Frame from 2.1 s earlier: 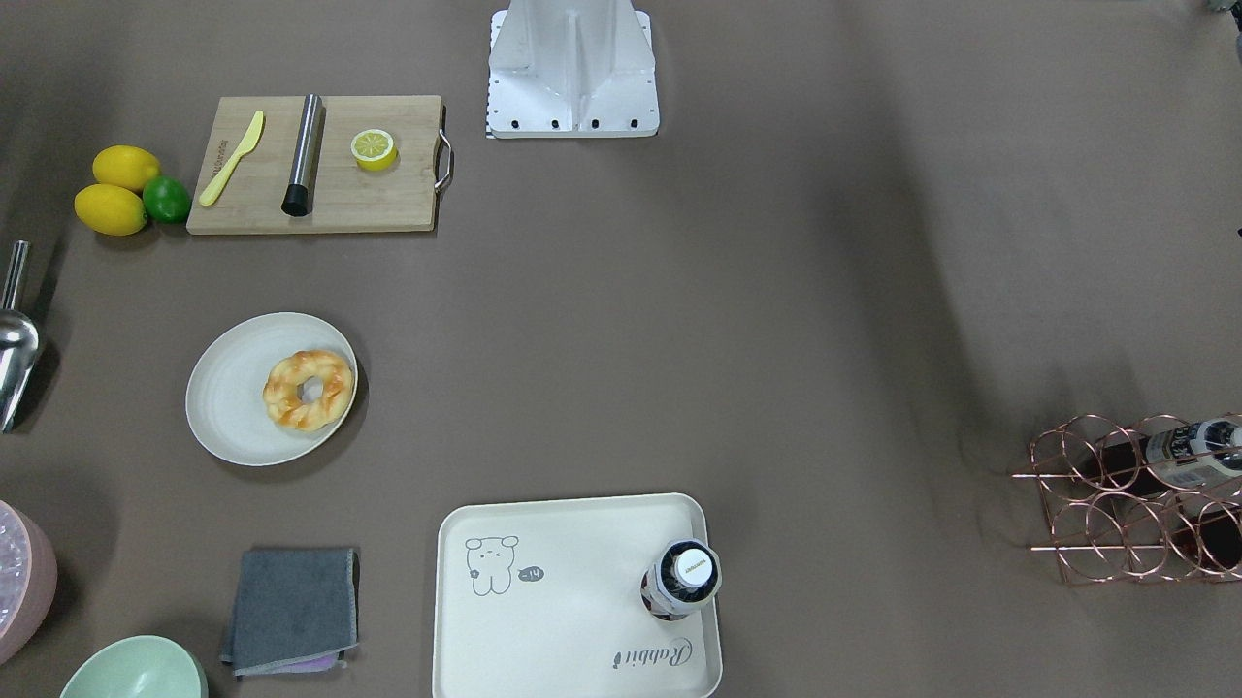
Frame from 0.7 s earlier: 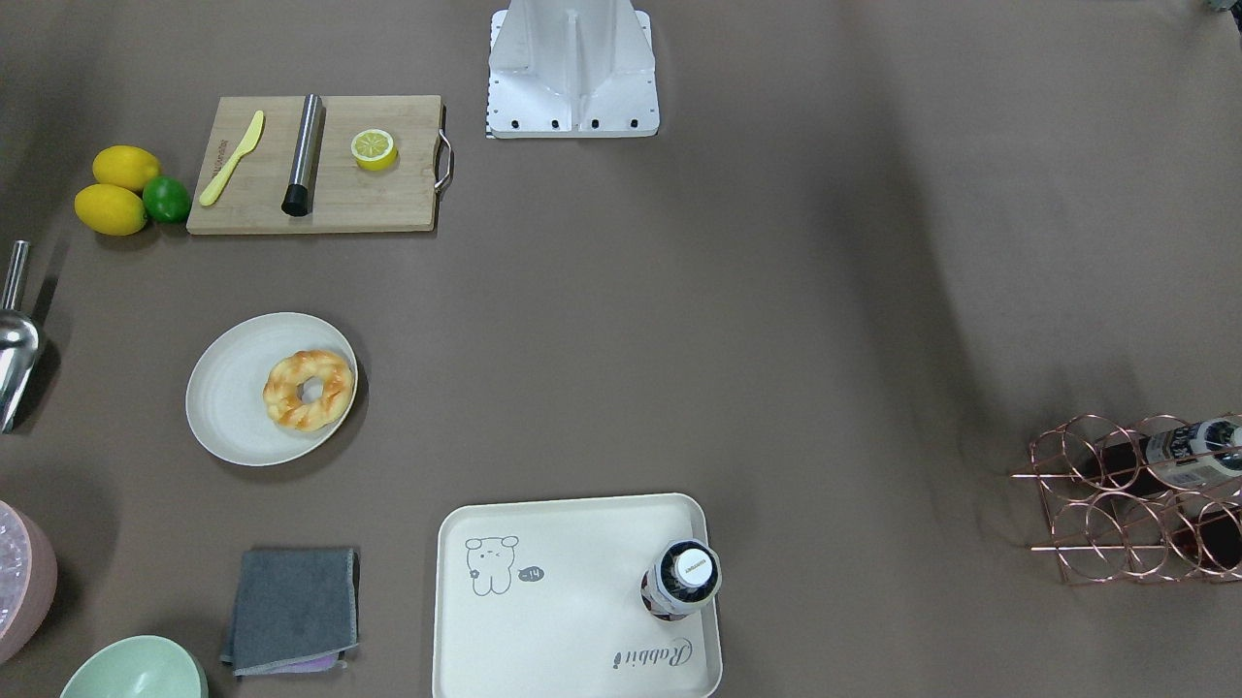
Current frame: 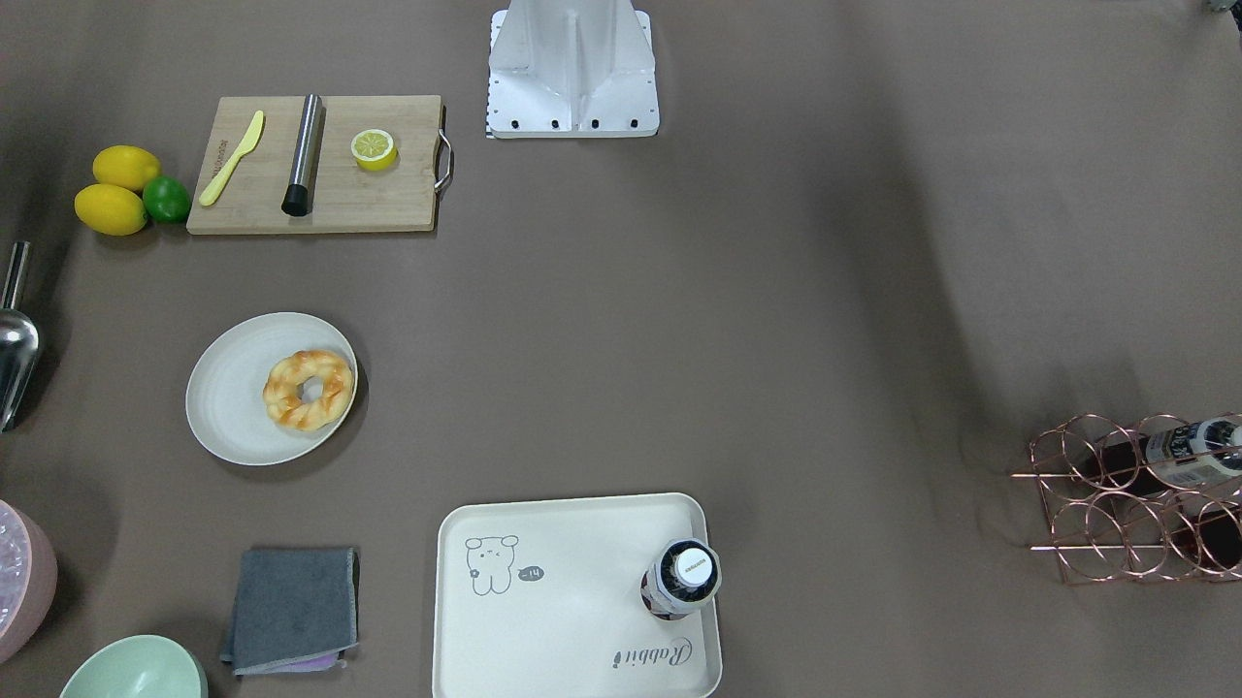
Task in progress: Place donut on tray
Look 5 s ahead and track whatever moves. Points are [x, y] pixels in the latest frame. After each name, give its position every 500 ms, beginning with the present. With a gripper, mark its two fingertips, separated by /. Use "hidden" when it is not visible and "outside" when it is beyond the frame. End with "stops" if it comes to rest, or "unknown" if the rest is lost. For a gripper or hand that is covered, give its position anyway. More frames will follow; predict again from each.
white round plate: [272, 388] [272, 388] [272, 388] [272, 388] [272, 388] [272, 388] [275, 388] [289, 390] [304, 391] [333, 412] [379, 453]
golden glazed donut: [309, 390] [309, 390] [309, 390] [309, 390] [309, 390] [309, 390] [311, 390] [326, 390] [341, 390] [371, 412] [417, 456]
black robot gripper: outside outside [199, 366]/[201, 382] [205, 371]/[208, 381] [208, 375]/[212, 380] [204, 378]/[208, 380] [202, 380]/[206, 380] [213, 379]/[217, 380] [224, 378]/[228, 380] [253, 391]/[257, 392] [303, 418]/[307, 417]

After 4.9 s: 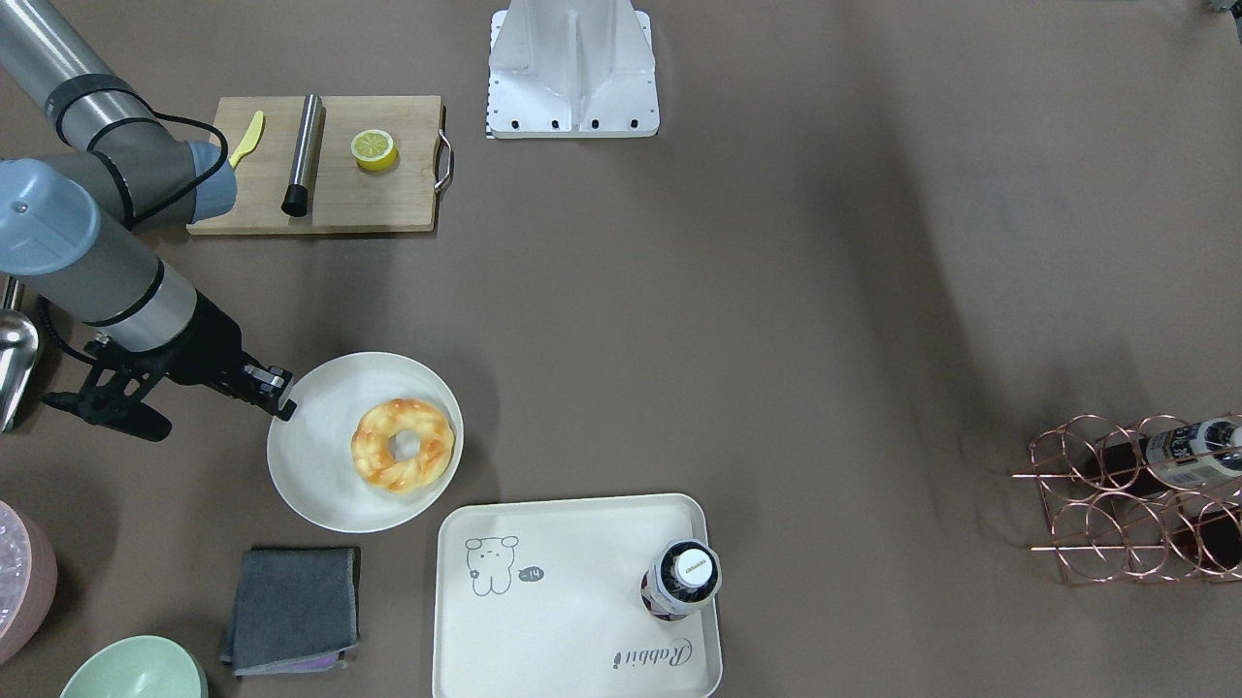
white round plate: [365, 442] [426, 489] [487, 537] [516, 559] [524, 566] [533, 574] stops
golden glazed donut: [404, 444] [462, 495] [521, 547] [548, 570] [556, 576] [564, 582] stops
black robot gripper: [287, 409]/[291, 409] [357, 447]/[361, 445] [428, 484]/[432, 481] [442, 493]/[447, 488] [424, 485]/[430, 477] [405, 477]/[412, 466] [327, 447]/[334, 439] [225, 407]/[232, 406] [124, 368]/[130, 373] outside outside

